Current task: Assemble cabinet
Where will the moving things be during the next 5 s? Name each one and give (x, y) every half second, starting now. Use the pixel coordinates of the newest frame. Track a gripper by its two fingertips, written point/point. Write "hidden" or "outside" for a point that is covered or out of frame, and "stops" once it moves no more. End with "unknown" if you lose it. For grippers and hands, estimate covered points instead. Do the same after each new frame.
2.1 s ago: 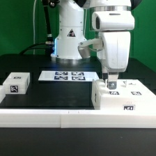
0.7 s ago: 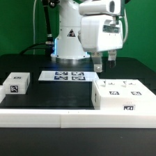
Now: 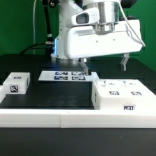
white cabinet body with doors: (123, 96) (123, 96) (123, 96) (123, 96) (123, 96) (123, 96) (123, 96) (122, 96) (121, 94) (121, 93) (120, 87)
gripper: (91, 75)/(119, 71) (96, 77)/(126, 74) (97, 83)/(126, 80) (97, 85)/(126, 83) (93, 89)/(122, 87) (93, 91)/(121, 89) (95, 96)/(124, 93) (101, 95)/(120, 93) (106, 95)/(114, 94) (110, 94)/(110, 94) (110, 78)/(110, 78)

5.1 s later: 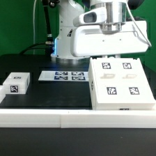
white cabinet body with doors: (120, 86) (119, 85) (118, 82) (118, 82) (118, 81) (117, 81) (118, 81) (119, 83) stops
gripper: (111, 73)/(111, 73) (110, 75)/(110, 75) (110, 61)/(110, 61) (109, 64)/(109, 64) (112, 57)/(112, 57) (111, 59)/(111, 59) (112, 51)/(113, 51) (113, 51)/(113, 51) (109, 52)/(119, 51) (99, 54)/(127, 50) (93, 58)/(123, 55)

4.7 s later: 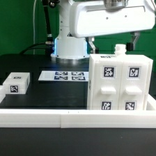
white rectangular cabinet top block: (17, 83) (17, 83) (17, 83) (17, 83) (17, 83) (17, 83) (17, 83) (17, 83) (17, 83) (18, 83) (24, 74)
gripper: (98, 54)/(128, 50) (91, 59)/(121, 56) (87, 59)/(117, 56) (52, 64)/(81, 63) (40, 64)/(70, 62) (15, 66)/(44, 65) (6, 69)/(34, 68) (5, 76)/(33, 75) (4, 82)/(31, 81) (8, 82)/(28, 81) (12, 77)/(31, 76)

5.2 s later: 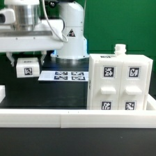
white rectangular cabinet top block: (28, 68) (57, 45) (72, 36) (89, 33) (112, 30) (117, 35) (125, 40) (122, 47) (121, 46) (121, 46) (117, 46)
gripper: (18, 66)/(38, 64) (46, 38)/(68, 37) (63, 35)/(87, 35) (72, 32)/(96, 32) (100, 29)/(125, 29) (101, 33)/(126, 32) (108, 38)/(134, 37) (105, 45)/(131, 44) (105, 44)/(131, 44) (105, 44)/(132, 44) (106, 44)/(133, 45)

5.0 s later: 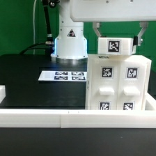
white cabinet body with doors: (117, 85) (119, 85) (122, 85) (124, 85) stops
white rectangular cabinet top block: (117, 46) (120, 47) (123, 47) (127, 48) stops
gripper: (106, 44)/(133, 45) (111, 45)/(134, 45) (116, 45)/(133, 45) (122, 45)/(133, 46) (122, 39)/(138, 37) (124, 33)/(143, 28) (118, 32)/(154, 27) (115, 33)/(155, 27) (112, 37)/(148, 32) (116, 35)/(142, 33) (128, 35)/(136, 35)

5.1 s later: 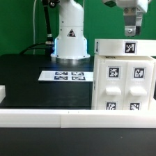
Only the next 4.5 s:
white cabinet body with doors: (124, 85) (124, 85) (124, 85) (123, 85) (123, 85) (124, 85) (125, 85) (127, 85) (127, 85) (128, 86)
white rectangular cabinet top block: (127, 48) (127, 48) (127, 48) (127, 48) (126, 48) (126, 49) (127, 49) (129, 49) (129, 49) (130, 49)
gripper: (131, 35)/(135, 35) (133, 43)/(125, 41) (129, 47)/(124, 45) (127, 47)/(124, 45) (120, 47)/(129, 46) (115, 47)/(135, 46) (115, 47)/(141, 47) (116, 47)/(144, 47) (118, 47)/(144, 48) (118, 47)/(149, 47)

